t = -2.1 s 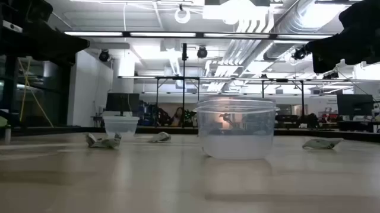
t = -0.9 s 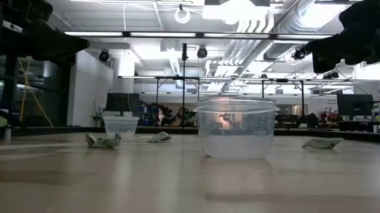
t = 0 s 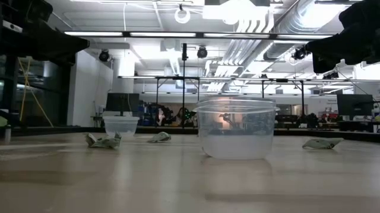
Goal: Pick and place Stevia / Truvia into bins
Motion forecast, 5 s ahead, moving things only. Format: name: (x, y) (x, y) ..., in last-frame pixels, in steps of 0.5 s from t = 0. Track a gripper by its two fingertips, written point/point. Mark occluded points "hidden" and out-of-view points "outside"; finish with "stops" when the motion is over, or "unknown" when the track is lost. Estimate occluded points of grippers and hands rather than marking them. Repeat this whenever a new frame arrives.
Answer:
robot's right gripper: (308, 47)/(308, 47) (308, 47)/(308, 47) (302, 50)/(302, 50) (288, 64)/(289, 67) (268, 63)/(276, 65) (255, 94)/(263, 95) (257, 120)/(266, 120) (262, 131)/(271, 129) (261, 135)/(270, 134) (263, 134)/(267, 134) (239, 127)/(240, 127)

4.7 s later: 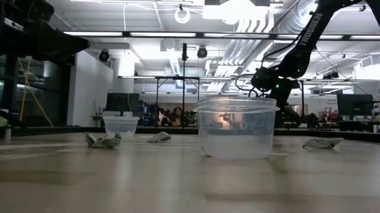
crumpled green sweetener packet: hidden hidden (211, 78) (232, 64) (237, 80) (229, 117) (223, 146) stops
crumpled green sweetener packet: hidden hidden hidden hidden hidden hidden hidden hidden hidden (226, 64) (232, 104)
robot's right gripper: (264, 135)/(264, 135) (223, 112)/(223, 112) (210, 80)/(210, 80) (236, 57)/(236, 57) (240, 60)/(235, 63) (308, 18)/(274, 37) outside/(370, 112) outside outside (219, 76)/(219, 76) (230, 88)/(227, 88)

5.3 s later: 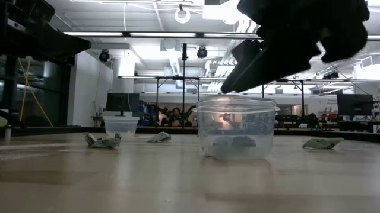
large clear plastic bin: (236, 128) (236, 128) (236, 128) (236, 128) (234, 128) (229, 127) (224, 127) stops
crumpled green sweetener packet: (223, 146) (223, 146) (223, 146) (223, 146) (221, 146) (217, 145) (213, 145) stops
crumpled green sweetener packet: (241, 144) (241, 144) (241, 144) (241, 144) (239, 144) (234, 143) (230, 143) stops
crumpled green sweetener packet: hidden hidden hidden hidden hidden hidden (222, 74) (209, 103) (199, 127) stops
crumpled green sweetener packet: (322, 143) (322, 143) (322, 143) (322, 143) (322, 143) (322, 143) (322, 143) (322, 143) (322, 143) (320, 142) (300, 116)
robot's right gripper: (233, 88)/(223, 89) outside outside outside outside (250, 79)/(249, 79) (215, 75)/(214, 75) (234, 78)/(226, 83) (327, 113)/(311, 114) (327, 144)/(314, 142) (296, 129)/(295, 128)

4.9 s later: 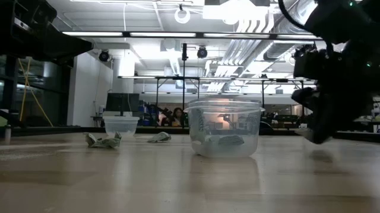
crumpled green sweetener packet: (313, 135) (251, 39) (223, 84) (224, 141) stops
crumpled green sweetener packet: (93, 140) (93, 140) (93, 140) (93, 140) (93, 140) (93, 140) (93, 140) (93, 140) (93, 137) (99, 134) (108, 126)
robot's left gripper: (93, 49)/(91, 47) (93, 49)/(91, 47) (93, 49)/(91, 47) (93, 49)/(91, 47) (93, 49)/(91, 47) (97, 36)/(93, 30) (120, 47)/(106, 37) (108, 109)/(89, 108) (99, 140)/(79, 144) (97, 144)/(92, 145) (129, 96)/(129, 97)
robot's right gripper: (313, 142)/(312, 141) (247, 44)/(246, 45) (218, 66)/(214, 68) (243, 43)/(237, 47) (298, 25)/(297, 25) (297, 47)/(296, 48) (295, 50)/(295, 50) (295, 53)/(295, 53) stops

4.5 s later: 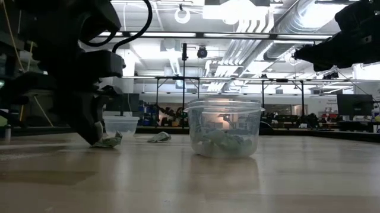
crumpled green sweetener packet: (99, 134) (108, 126) (117, 117) (121, 126) (122, 130) stops
crumpled green sweetener packet: (108, 141) (108, 141) (108, 141) (108, 141) (108, 141) (108, 141) (107, 141) (113, 125) (122, 105) (121, 127) (121, 128)
robot's left gripper: (97, 144)/(92, 145) (129, 96)/(129, 97) (124, 107)/(124, 108) (131, 107)/(130, 106) (134, 93)/(122, 90) (116, 132)/(99, 132) (115, 152)/(102, 155) (126, 110)/(124, 112) (125, 107)/(125, 107) (130, 109)/(130, 111) (159, 105)/(158, 102)
robot's right gripper: (295, 55)/(295, 55) (295, 55)/(295, 55) (296, 56)/(296, 56) (297, 59)/(297, 59) (297, 59)/(297, 59) (297, 60)/(297, 60) (297, 61)/(297, 61) (297, 62)/(297, 62) (297, 63)/(297, 63) (298, 66)/(298, 66) (298, 66)/(298, 66)

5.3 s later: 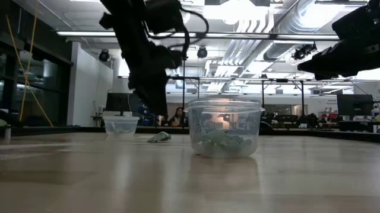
crumpled green sweetener packet: (160, 138) (159, 138) (137, 109) (131, 115) (126, 121) (120, 127) stops
robot's left gripper: (158, 115)/(165, 115) (159, 141)/(162, 145) (138, 110)/(138, 111) (120, 110)/(120, 110) (137, 112)/(140, 112) (193, 112)/(197, 114) (198, 119)/(207, 115) (194, 129)/(207, 125) (198, 124)/(212, 118) (192, 129)/(207, 126) (196, 127)/(211, 123)

